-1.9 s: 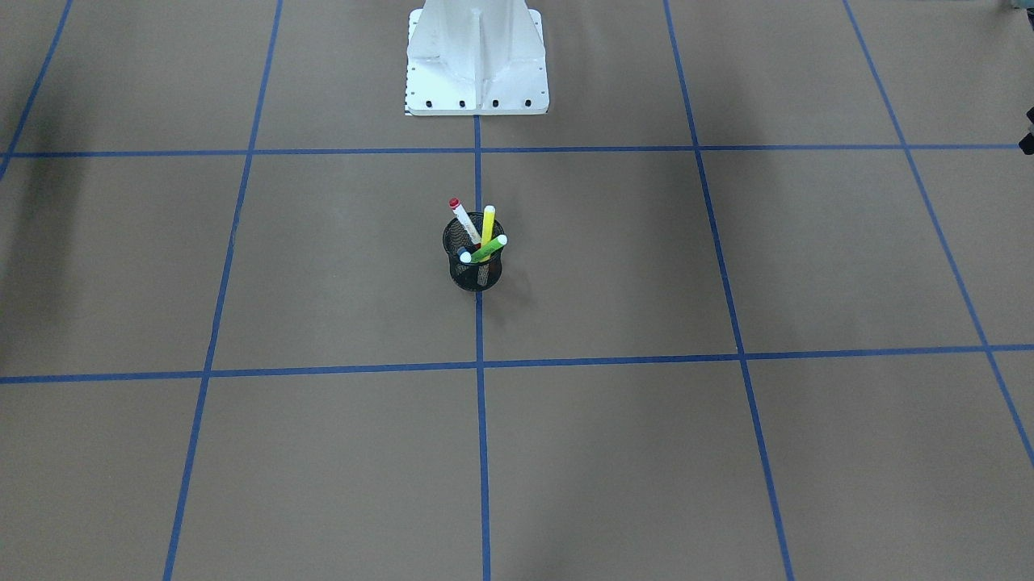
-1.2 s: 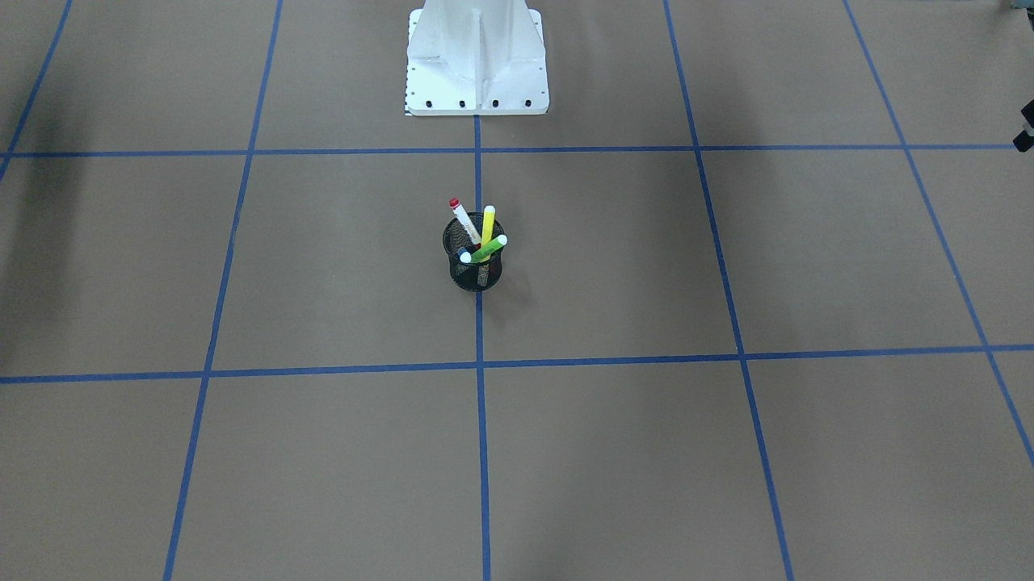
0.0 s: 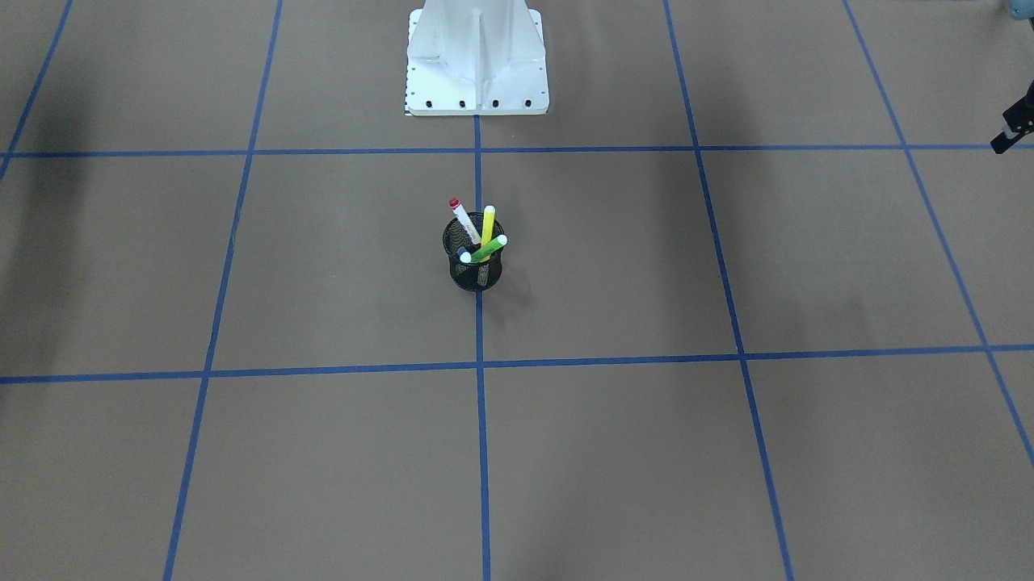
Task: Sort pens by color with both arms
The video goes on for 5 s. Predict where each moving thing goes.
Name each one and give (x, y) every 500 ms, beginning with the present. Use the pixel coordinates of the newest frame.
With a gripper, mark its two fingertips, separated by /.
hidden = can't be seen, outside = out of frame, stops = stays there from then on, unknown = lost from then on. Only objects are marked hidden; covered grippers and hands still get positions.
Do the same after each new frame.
robot's right gripper: outside (97, 232)/(40, 238) (318, 234)/(260, 230) (436, 220)/(379, 216) (472, 246)/(424, 244) (482, 264)/(436, 261) (477, 266)/(437, 263) (478, 260)/(444, 258) (480, 260)/(450, 258) (475, 262)/(452, 261) (467, 255)/(456, 255)

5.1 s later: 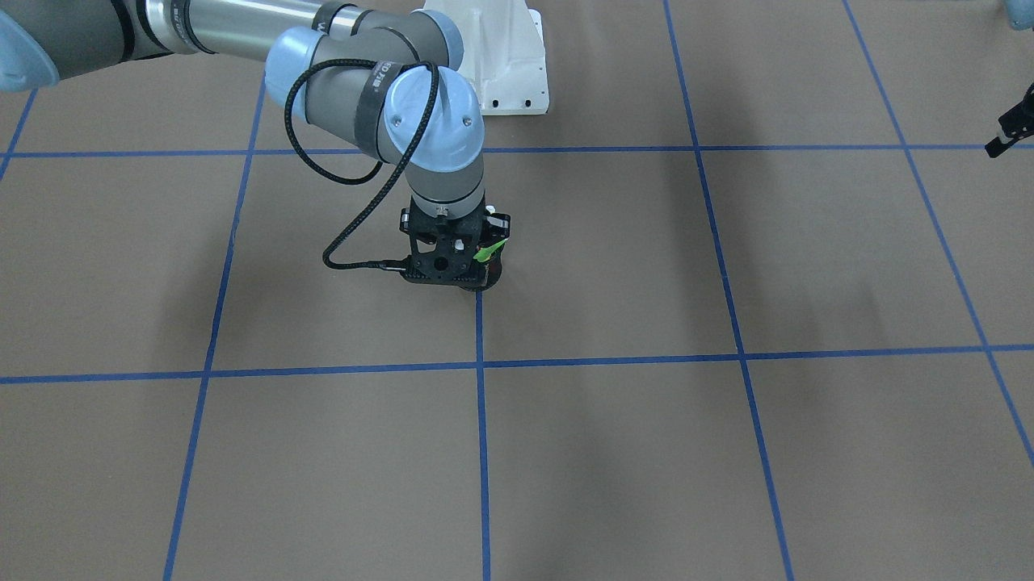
blue pen: hidden hidden hidden (335, 362) (342, 418) (350, 475) (357, 487) (364, 484) (372, 476) (381, 465) (388, 457)
robot's right gripper: (465, 250)/(453, 250) (447, 243)/(434, 243) (387, 272)/(371, 271) (323, 357)/(307, 356) (340, 437)/(325, 437) (353, 467)/(338, 467) (351, 471)/(337, 472) (360, 464)/(346, 465) (375, 454)/(361, 455) (405, 435)/(367, 438) (405, 388)/(337, 400)

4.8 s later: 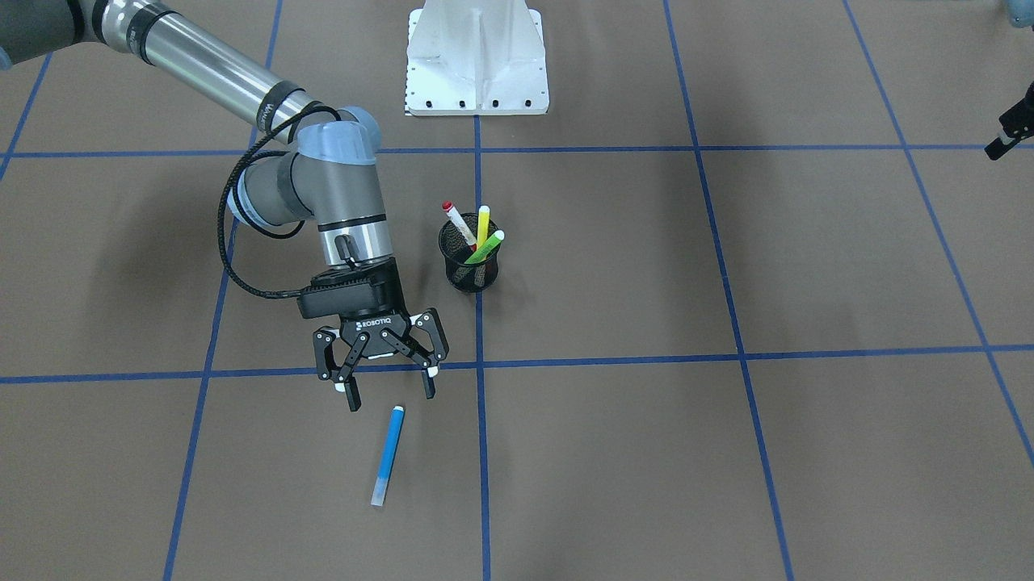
robot's left gripper: outside/(992, 155) (973, 194)/(923, 193) (793, 203)/(745, 211) (648, 182)/(589, 197) (558, 185)/(494, 205) (481, 203)/(418, 229) (472, 206)/(416, 232) (470, 200)/(419, 224) (470, 203)/(429, 223) (464, 207)/(439, 219) (458, 206)/(448, 211)
robot's right gripper: (425, 403)/(361, 413) (321, 365)/(251, 373) (171, 344)/(100, 347) (90, 344)/(21, 345) (53, 343)/outside (45, 344)/outside (43, 349)/outside stops

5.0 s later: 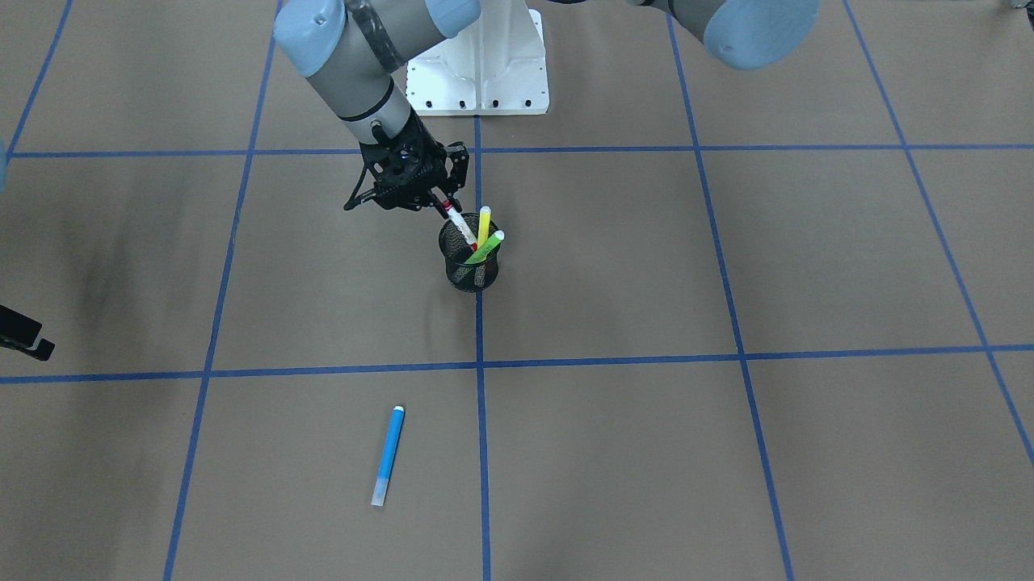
red and white marker: (467, 236) (459, 206) (452, 185) (445, 276) (443, 369) (468, 471) (456, 464) (445, 458) stops
robot's left gripper: (458, 207)/(448, 212) (455, 175)/(445, 180) (447, 147)/(435, 151) (445, 186)/(432, 188) (448, 341)/(435, 343) (476, 433)/(463, 433) (470, 439)/(457, 439) (452, 423)/(439, 423) (466, 404)/(407, 402) (537, 372)/(469, 369) (708, 313)/(642, 304)
robot's right gripper: (48, 353)/outside (52, 356)/outside (54, 358)/outside (56, 357)/outside (59, 360)/outside (62, 363)/outside (63, 362)/outside (62, 365)/outside (64, 370)/outside (153, 385)/(88, 379) (329, 338)/(267, 332)

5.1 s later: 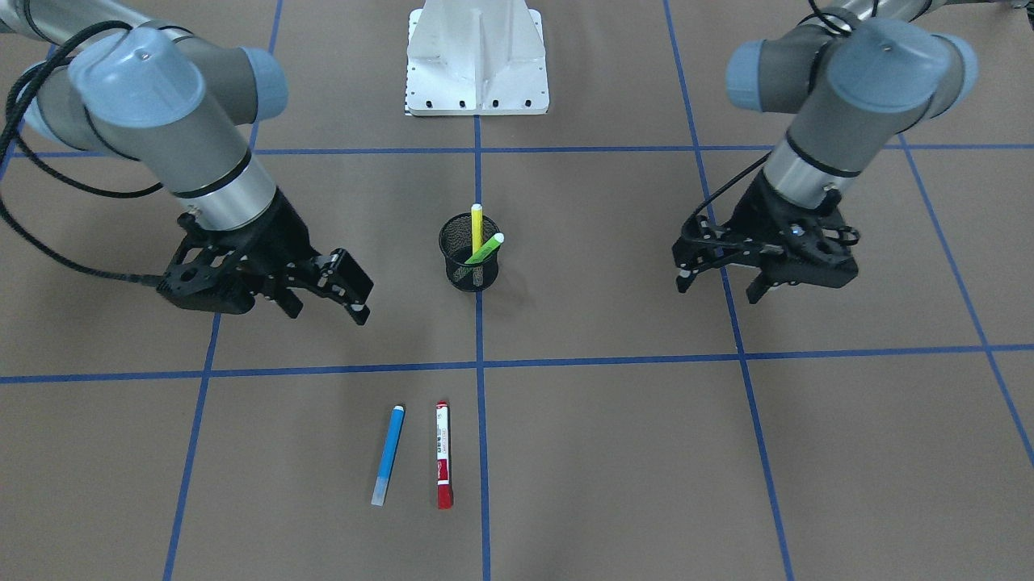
robot's left gripper: (748, 300)/(684, 290) (851, 259)/(789, 248) (867, 228)/(807, 217) (867, 224)/(807, 213) stops
robot's right gripper: (361, 320)/(300, 314) (486, 258)/(422, 253) (542, 247)/(480, 242) (544, 240)/(489, 235) (524, 244)/(478, 242) (512, 249)/(474, 248) (503, 253)/(477, 252) (490, 252)/(490, 252) (492, 253)/(492, 253) (507, 254)/(471, 253) (505, 249)/(466, 249)

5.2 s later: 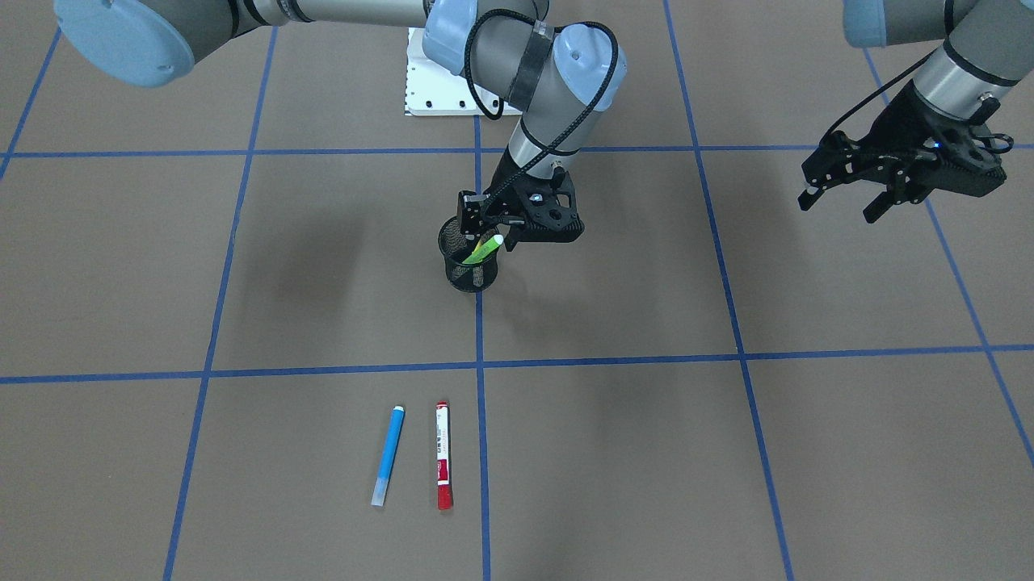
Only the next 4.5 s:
green pen: (478, 255) (477, 256) (476, 258) (476, 257) (477, 256) (483, 287) (498, 394) (506, 462) stops
robot's right gripper: (504, 247)/(468, 247) (501, 245)/(471, 245) (491, 246)/(480, 246) (492, 246)/(480, 246) (484, 226)/(470, 226) (505, 249)/(489, 250) (519, 363)/(502, 364) (512, 436)/(496, 437) stops

